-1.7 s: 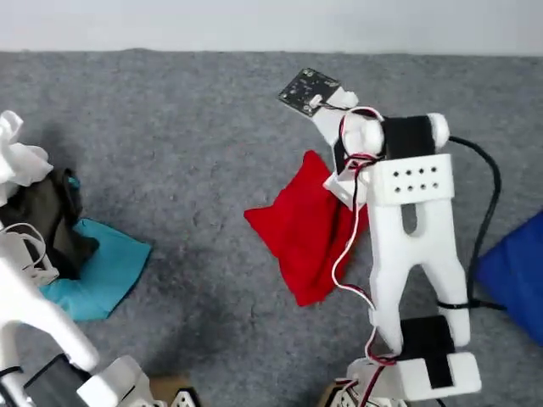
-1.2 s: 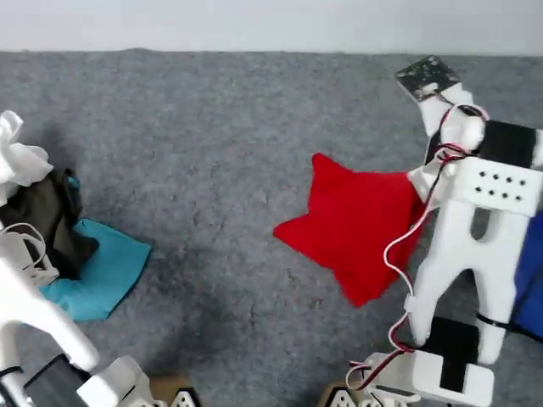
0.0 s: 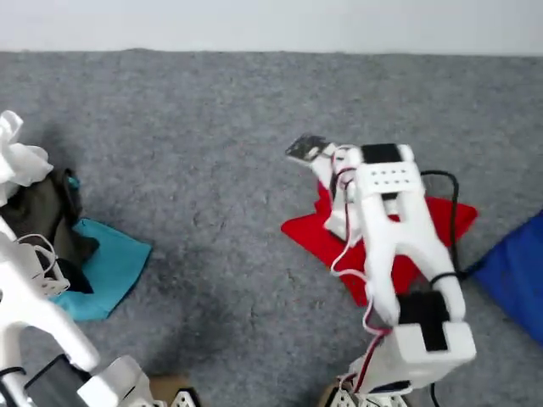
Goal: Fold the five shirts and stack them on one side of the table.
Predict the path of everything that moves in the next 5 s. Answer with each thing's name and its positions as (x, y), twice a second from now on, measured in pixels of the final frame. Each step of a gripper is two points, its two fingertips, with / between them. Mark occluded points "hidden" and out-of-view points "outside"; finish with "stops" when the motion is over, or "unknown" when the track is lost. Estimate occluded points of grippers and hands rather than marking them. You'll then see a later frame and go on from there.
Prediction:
red shirt: (375, 232) (369, 229) (311, 232) (249, 236) (306, 227) (362, 219) (367, 214) (360, 215) (336, 197) (302, 165) (375, 229)
left gripper: (92, 293)/(49, 295) (92, 293)/(49, 295) (98, 276)/(53, 276) (110, 256)/(61, 251) (127, 262)/(76, 256) (145, 269)/(92, 261) (146, 270)/(92, 262) (146, 270)/(92, 262) (146, 270)/(92, 262) (146, 270)/(92, 262) (159, 269)/(106, 260)
right gripper: (346, 239)/(370, 214) (347, 216)/(360, 203) (300, 217)/(306, 209) (253, 224)/(258, 216) (340, 192)/(354, 184) (426, 159)/(450, 153) (304, 224)/(326, 197) (304, 226)/(316, 212) (263, 178)/(270, 170) (288, 119)/(296, 113) (410, 207)/(418, 200)

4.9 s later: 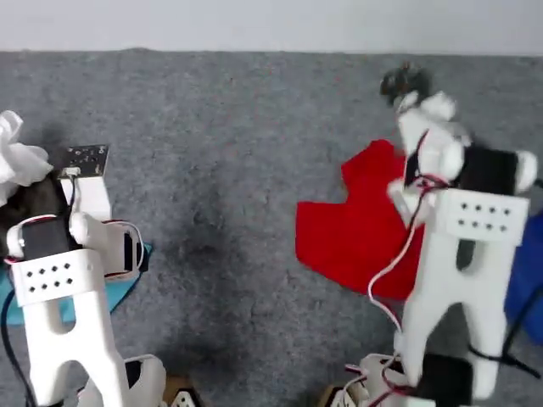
red shirt: (375, 229) (376, 228) (376, 228) (378, 227) (360, 228) (329, 226) (278, 212) (277, 212) (274, 213) (270, 214) (266, 220)
left gripper: (146, 270)/(92, 262) (210, 267)/(166, 253) (274, 264)/(240, 244) (330, 267)/(304, 242) (291, 251)/(275, 236) (235, 224)/(226, 218) (177, 197)/(158, 193) (153, 206)/(118, 208) (144, 214)/(103, 217) (146, 219)/(105, 223) (147, 224)/(107, 228)
right gripper: (407, 203)/(416, 197) (419, 222)/(428, 215) (431, 240)/(440, 233) (441, 254)/(450, 248) (441, 254)/(450, 247) (432, 252)/(443, 243) (389, 242)/(408, 225) (349, 217)/(371, 194) (328, 209)/(349, 188) (321, 214)/(336, 199) (315, 229)/(325, 219)

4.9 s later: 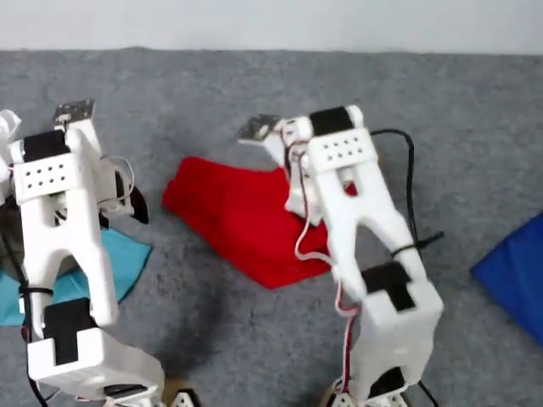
red shirt: (266, 215) (266, 238) (265, 261) (266, 265) (267, 267) (267, 268) (267, 268) (275, 254) (286, 237) (310, 212) (308, 215)
left gripper: (147, 224)/(107, 228) (147, 224)/(107, 228) (147, 224)/(107, 228) (149, 234)/(110, 237) (150, 237)/(111, 241) (150, 237)/(111, 241) (151, 237)/(112, 241) (151, 237)/(112, 241) (151, 237)/(112, 241) (151, 237)/(112, 241) (153, 246)/(114, 249)
right gripper: (316, 217)/(326, 207) (313, 278)/(321, 268) (311, 339)/(316, 329) (324, 285)/(340, 264) (320, 265)/(341, 240) (305, 268)/(327, 244) (307, 261)/(317, 251) (317, 225)/(325, 217) (335, 188)/(343, 182) (390, 146)/(398, 141) (380, 165)/(393, 152)

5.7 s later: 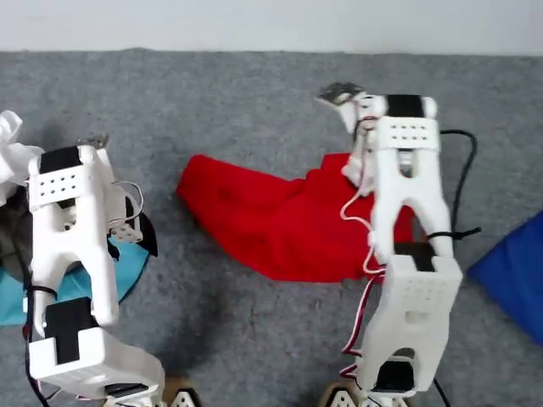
red shirt: (305, 219) (305, 218) (305, 218) (305, 218) (305, 218) (305, 219) (307, 220) (310, 222) (313, 224) stops
right gripper: (365, 192)/(386, 168) (368, 190)/(389, 168) (372, 189)/(393, 168) (375, 188)/(395, 169) (376, 188)/(392, 172) (376, 188)/(389, 176) (374, 211)/(384, 201) (368, 267)/(376, 258) (372, 284)/(382, 273) (389, 242)/(406, 226) (399, 203)/(423, 184)

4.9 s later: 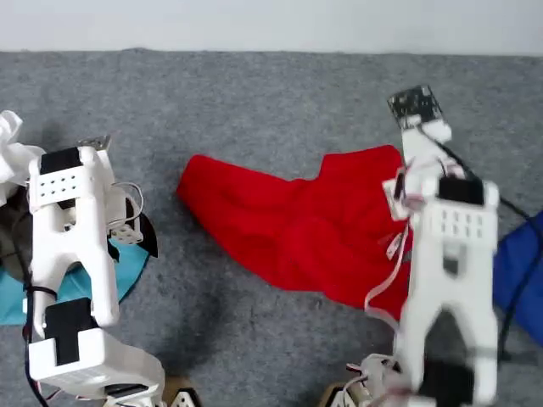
red shirt: (316, 227) (316, 227) (316, 227) (316, 227) (316, 227) (316, 227) (317, 227) (321, 226) (331, 221) (344, 201) (350, 181)
left gripper: (157, 257)/(117, 260) (157, 257)/(117, 260) (158, 259)/(118, 263) (158, 262)/(119, 266) (160, 266)/(120, 270) stops
right gripper: (402, 209)/(426, 188) (385, 182)/(412, 168) (381, 169)/(406, 155) (380, 160)/(401, 142) (379, 162)/(398, 145) (379, 166)/(394, 152) (385, 165)/(392, 158) (395, 164)/(403, 157) (405, 150)/(413, 143) (396, 113)/(404, 107) (381, 84)/(388, 78)

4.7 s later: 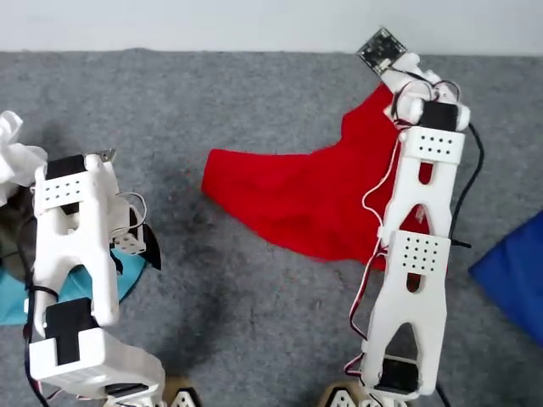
red shirt: (350, 190) (350, 179) (350, 183) (350, 184) (350, 184) (350, 185) (352, 192) (356, 200) (360, 208) stops
left gripper: (160, 270)/(121, 274) (161, 271)/(122, 275) (162, 279)/(124, 282) (163, 282)/(125, 285) (163, 282)/(125, 285) (170, 275)/(132, 275) (219, 232)/(180, 226) (279, 201)/(241, 192) (296, 202)/(270, 193) (289, 201)/(273, 194) (296, 203)/(271, 191)
right gripper: (389, 95)/(395, 89) (381, 87)/(390, 79) (394, 122)/(412, 107) (405, 175)/(430, 156) (409, 215)/(436, 195) (398, 242)/(411, 233) (397, 277)/(407, 269) (417, 287)/(425, 278) (429, 297)/(437, 290) (427, 301)/(437, 292) (423, 308)/(439, 294)

